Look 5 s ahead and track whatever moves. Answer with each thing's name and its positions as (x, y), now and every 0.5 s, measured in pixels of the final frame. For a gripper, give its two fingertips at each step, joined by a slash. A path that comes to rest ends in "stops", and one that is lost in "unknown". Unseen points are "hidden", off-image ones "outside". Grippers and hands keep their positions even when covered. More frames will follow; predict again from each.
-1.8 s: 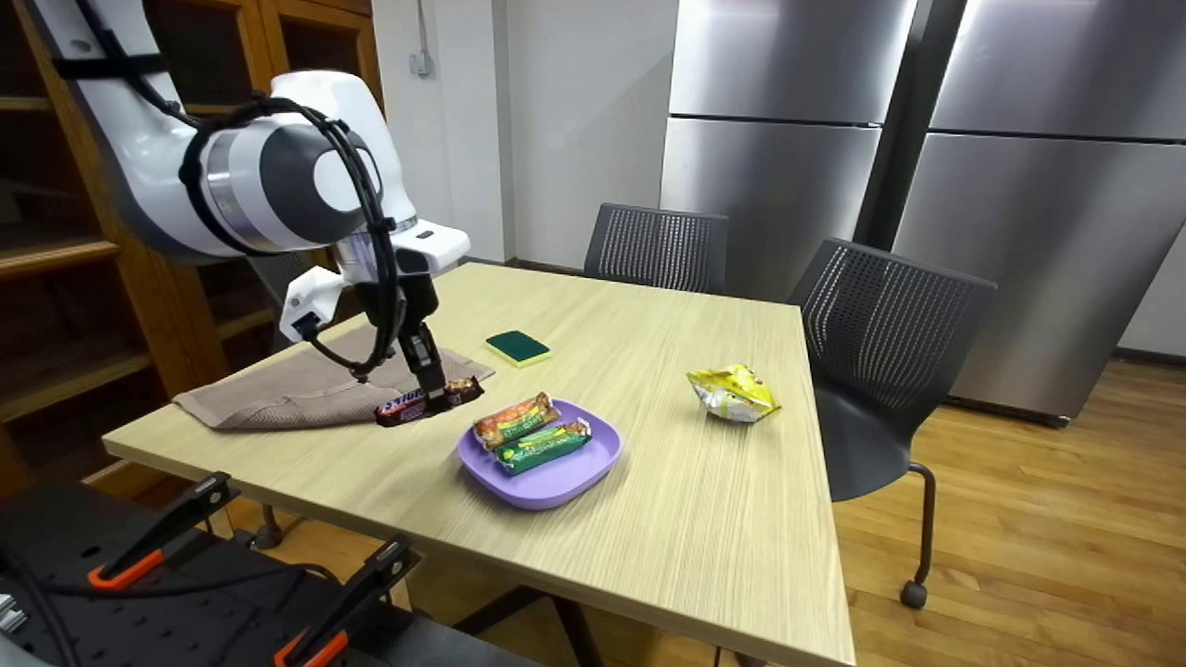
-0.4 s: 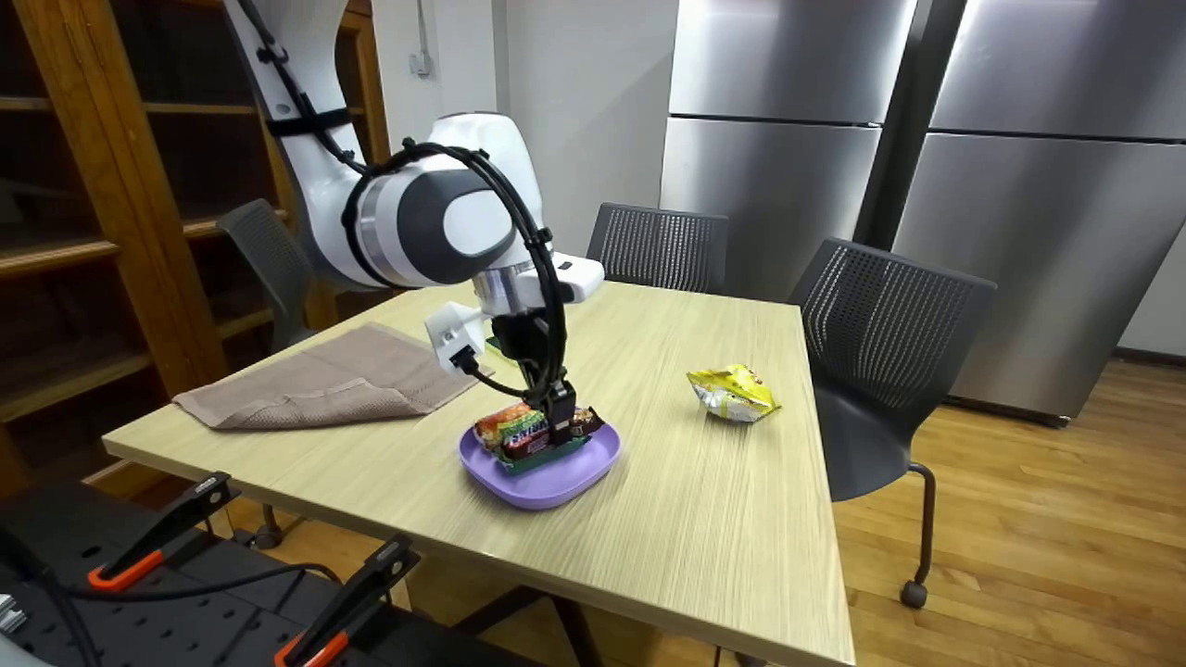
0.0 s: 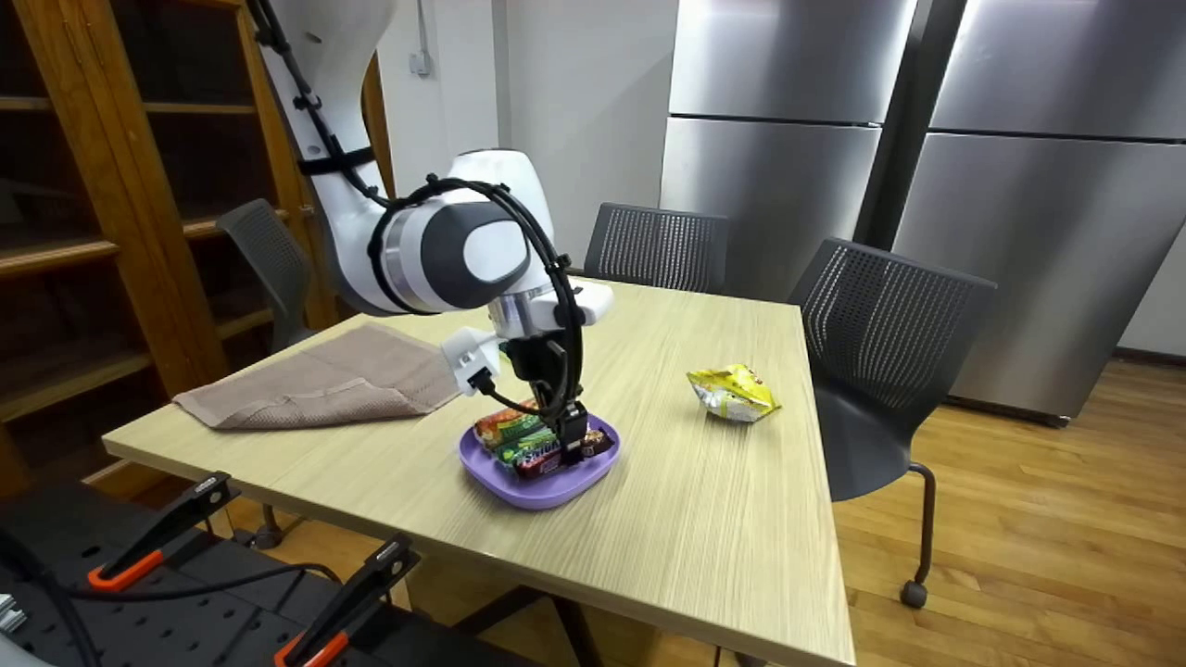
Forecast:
gripper: (574, 462)/(570, 458) (581, 468)/(573, 460) (588, 461)/(563, 438) (576, 428)/(545, 405) (536, 409)/(506, 389) (490, 397)/(463, 378) (437, 390)/(412, 370) (391, 380)/(365, 360) (353, 374)/(325, 357) (332, 384)/(302, 371) (328, 396)/(297, 385)

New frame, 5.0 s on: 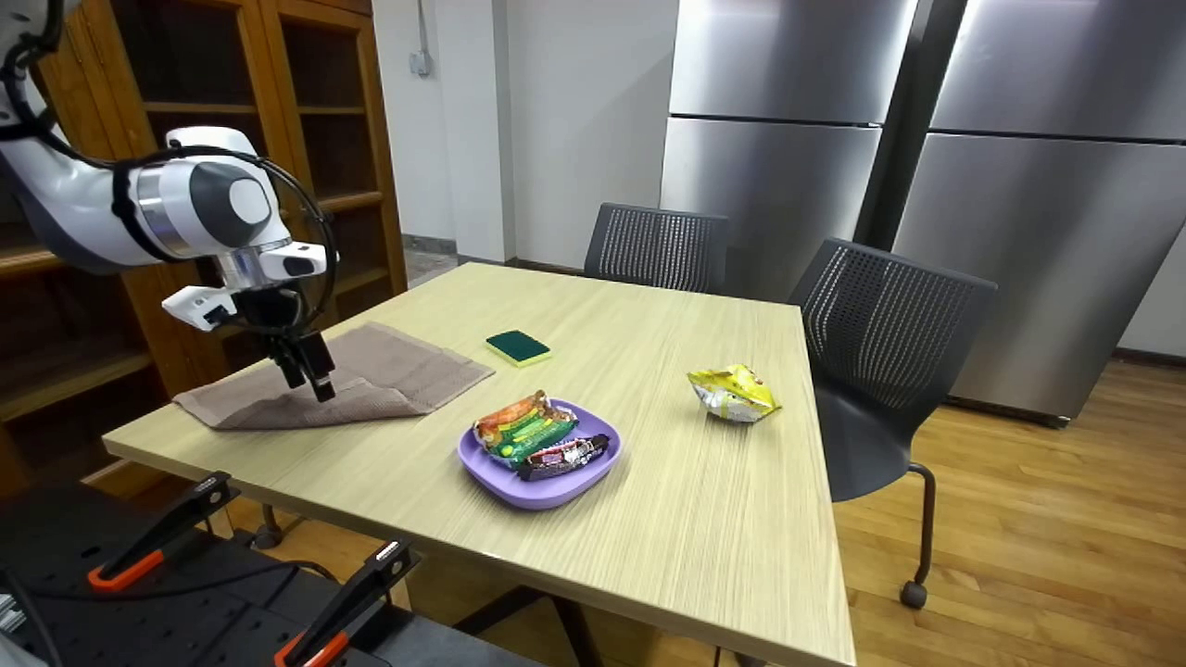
brown towel: (337, 382) (337, 382) (337, 382) (337, 382) (337, 382) (337, 382) (337, 382) (342, 382) (354, 380) (368, 382) (385, 385)
gripper: (328, 396)/(297, 385) (330, 406)/(299, 398) (340, 408)/(308, 400) (343, 410)/(314, 402) (334, 413)/(324, 411) (329, 413)/(327, 413) (329, 413)/(327, 413) (336, 406)/(334, 406) (355, 393)/(353, 393) (388, 377)/(387, 377) (428, 364)/(427, 364)

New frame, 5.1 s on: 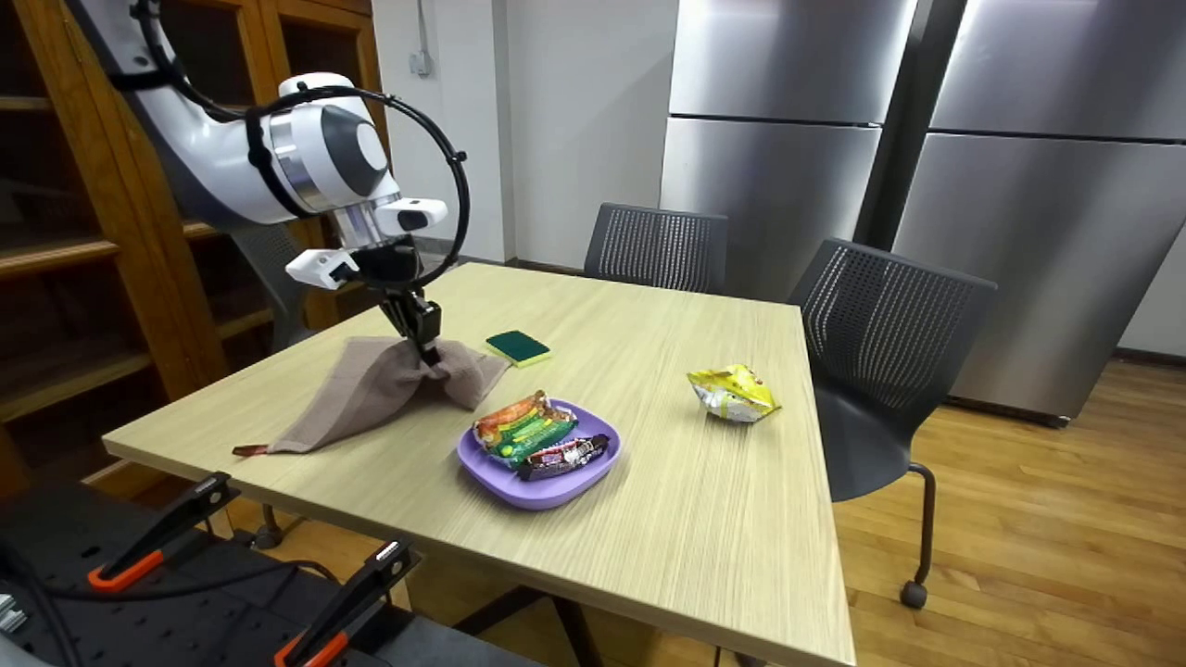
brown towel: (387, 385) (405, 383) (424, 378) (448, 381) (471, 387) (485, 393) (495, 402) (508, 409) (518, 417) (524, 432) (529, 444)
gripper: (433, 363)/(431, 362) (452, 350)/(451, 349) (468, 337)/(466, 337) (490, 338)/(489, 337) (517, 344)/(515, 343) (536, 357)/(534, 357) (548, 384)/(546, 384) (571, 402)/(569, 401) (577, 415)/(575, 414) (586, 430)/(584, 429) (586, 448)/(584, 447)

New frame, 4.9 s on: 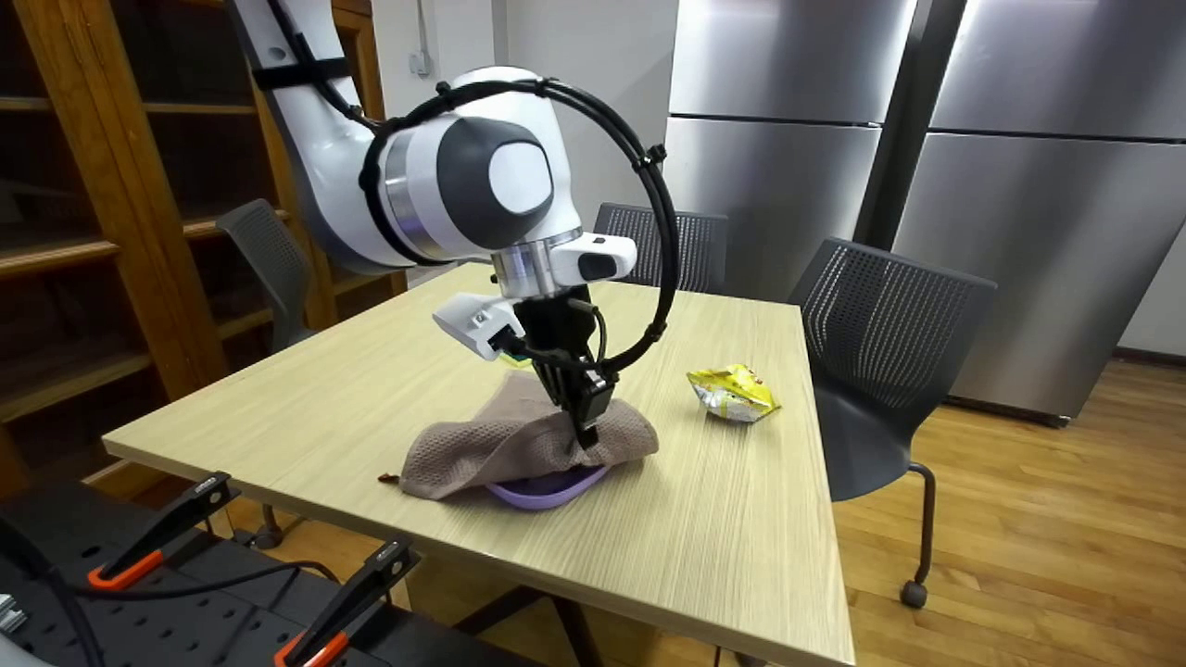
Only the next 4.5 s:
brown towel: (528, 443) (530, 449) (532, 455) (534, 463) (536, 471) (539, 479) (547, 485) stops
gripper: (588, 444)/(586, 443) (585, 459)/(581, 457) (601, 470)/(571, 451) (611, 469)/(570, 444) (596, 466)/(581, 457) (590, 463)/(590, 463) (597, 468)/(582, 459) (600, 450)/(560, 430) (611, 411)/(564, 395) (595, 384)/(550, 370)

